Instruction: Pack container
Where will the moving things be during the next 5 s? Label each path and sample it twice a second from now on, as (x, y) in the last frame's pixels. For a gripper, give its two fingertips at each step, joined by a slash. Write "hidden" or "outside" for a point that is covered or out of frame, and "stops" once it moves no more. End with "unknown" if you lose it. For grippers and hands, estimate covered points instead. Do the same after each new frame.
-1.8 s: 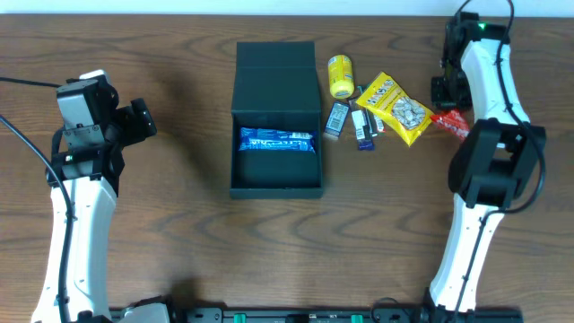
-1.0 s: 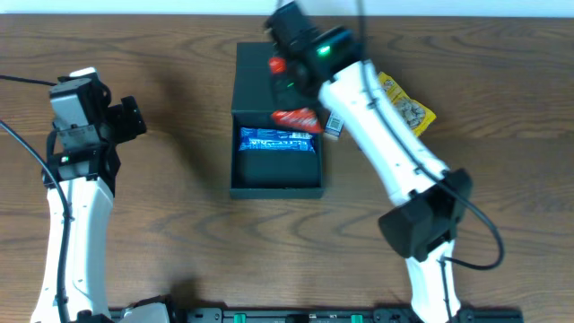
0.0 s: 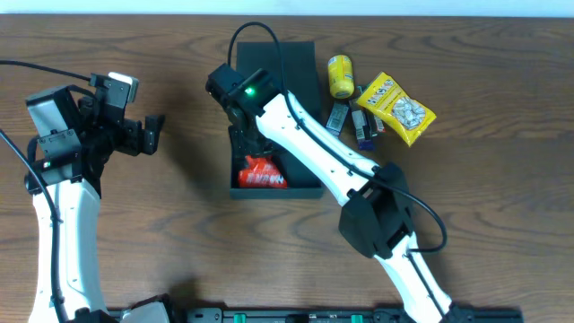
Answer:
right gripper: (250, 158)/(260, 155) (252, 155)/(263, 153) (251, 164)/(262, 161) (249, 154)/(261, 151) (249, 149)/(260, 146) (249, 153)/(260, 148) (250, 156)/(261, 152) (252, 160)/(263, 156) (253, 165)/(263, 161) (253, 177)/(263, 172) (291, 145)/(301, 141)

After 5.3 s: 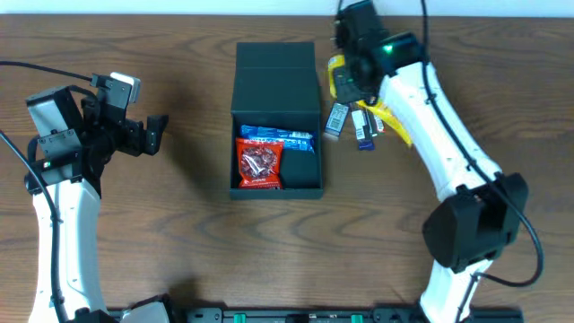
yellow snack bag: (396, 109) (396, 109) (396, 109) (401, 106) (401, 99) (386, 81) (336, 102) (274, 137) (257, 149) (255, 153) (255, 153)
right gripper: (348, 100)/(358, 98) (380, 117)/(397, 112) (387, 125)/(422, 109) (399, 126)/(428, 114) (404, 118)/(420, 112) (387, 101)/(403, 99) (337, 121)/(351, 120) (274, 155)/(287, 153) (255, 167)/(269, 165) (246, 163)/(273, 162) (245, 146)/(276, 138)

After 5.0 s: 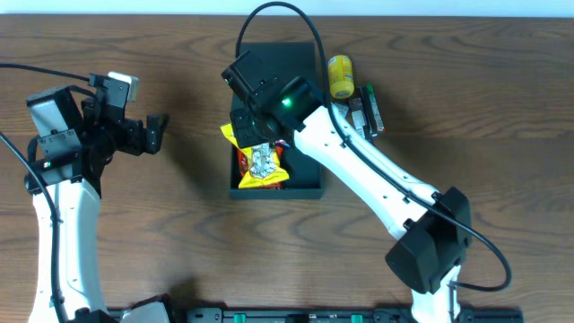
left gripper: (158, 151)/(168, 116) (157, 151)/(166, 118) (158, 153)/(168, 118) (158, 153)/(168, 118) (158, 153)/(168, 118) (158, 153)/(169, 118) (158, 153)/(169, 118) (158, 153)/(169, 118) (158, 153)/(169, 118) (158, 153)/(169, 118) (174, 155)/(188, 121)
right gripper: (245, 146)/(276, 138) (253, 164)/(266, 159) (253, 163)/(266, 158) (245, 154)/(259, 148) (243, 149)/(257, 143) (243, 149)/(257, 143) (246, 142)/(260, 136) (246, 145)/(260, 139) (246, 148)/(260, 143) (246, 143)/(261, 138) (267, 143)/(281, 138)

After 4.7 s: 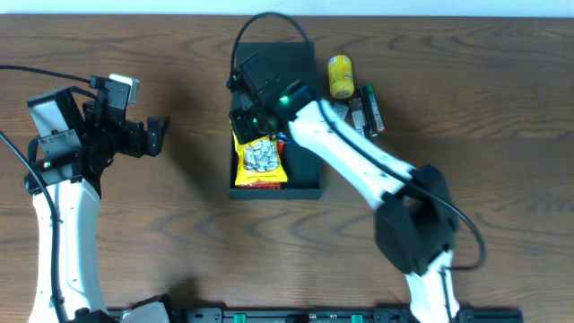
yellow bottle: (341, 76) (341, 76) (341, 76) (341, 76) (341, 76) (341, 76) (341, 76) (341, 76) (340, 76) (340, 77) (344, 65)
left gripper: (158, 153)/(169, 118) (183, 155)/(199, 122) (188, 156)/(205, 123) (193, 157)/(212, 125) stops
right gripper: (247, 141)/(261, 135) (279, 145)/(291, 140) (279, 159)/(291, 154) (279, 173)/(291, 168) (321, 131)/(341, 128) (363, 88)/(391, 88) (340, 75)/(375, 76) (330, 74)/(363, 73) (327, 79)/(358, 77) (327, 82)/(355, 79) (332, 69)/(357, 66)

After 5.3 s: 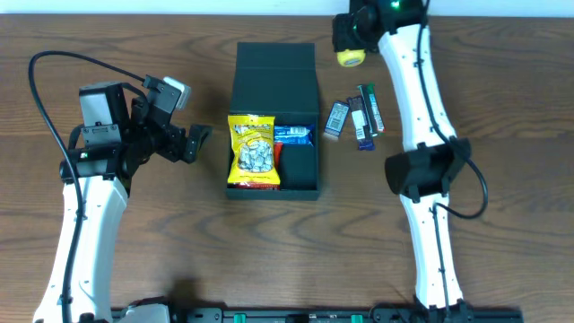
yellow bottle: (350, 46) (361, 66) (311, 130) (293, 160) (294, 168) (293, 168) (293, 168) (290, 169) stops
right gripper: (337, 48)/(361, 46) (345, 66)/(376, 64) (297, 127)/(325, 125) (278, 155)/(307, 153) (270, 160)/(309, 158) (294, 128)/(336, 127) (316, 109)/(354, 116) (318, 112)/(355, 124) (318, 114)/(350, 126) (321, 113)/(346, 124) (324, 111)/(348, 119)

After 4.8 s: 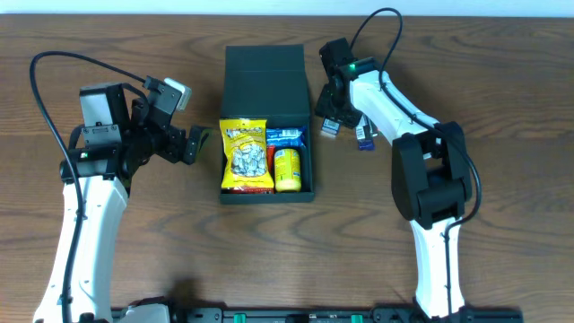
small blue pack: (333, 118) (339, 111) (345, 103) (298, 126) (299, 153) (298, 170) (302, 169) stops
right gripper: (322, 114)/(346, 124) (327, 107)/(352, 113) (333, 100)/(357, 101) (284, 126)/(309, 118) (286, 155)/(310, 145) (285, 174)/(309, 166) (277, 175)/(312, 165) (289, 165)/(327, 156) (314, 148)/(351, 142) (339, 131)/(375, 127) (347, 126)/(382, 123)

